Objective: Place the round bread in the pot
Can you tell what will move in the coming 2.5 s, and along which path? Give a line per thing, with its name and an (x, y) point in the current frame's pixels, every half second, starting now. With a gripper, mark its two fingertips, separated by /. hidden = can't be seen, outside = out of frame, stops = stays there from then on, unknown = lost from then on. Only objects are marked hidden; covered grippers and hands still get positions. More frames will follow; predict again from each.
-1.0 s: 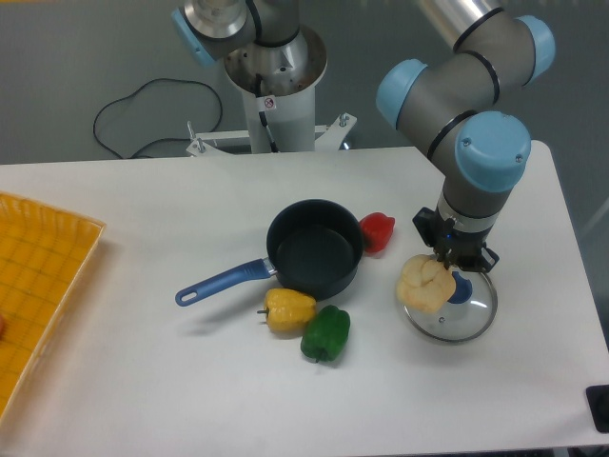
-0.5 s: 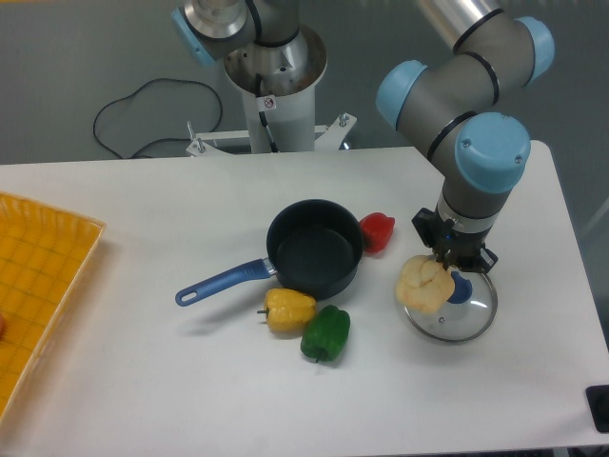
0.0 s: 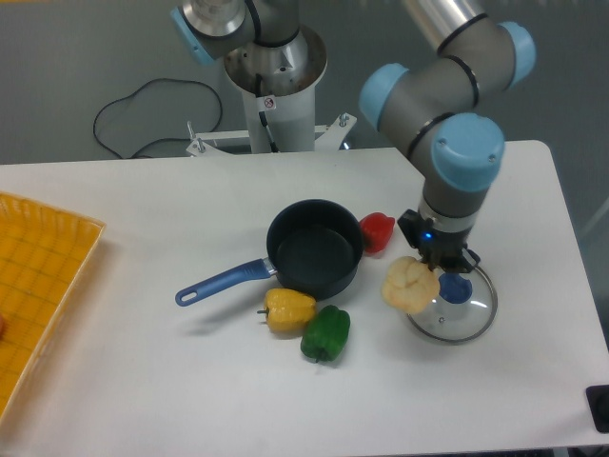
round bread: (410, 286) (351, 251) (313, 227) stops
gripper: (431, 268)/(431, 268) (373, 233)/(373, 233) (334, 210)/(333, 209) (337, 219)/(333, 215) (350, 233)/(324, 207) (354, 236)/(324, 206)

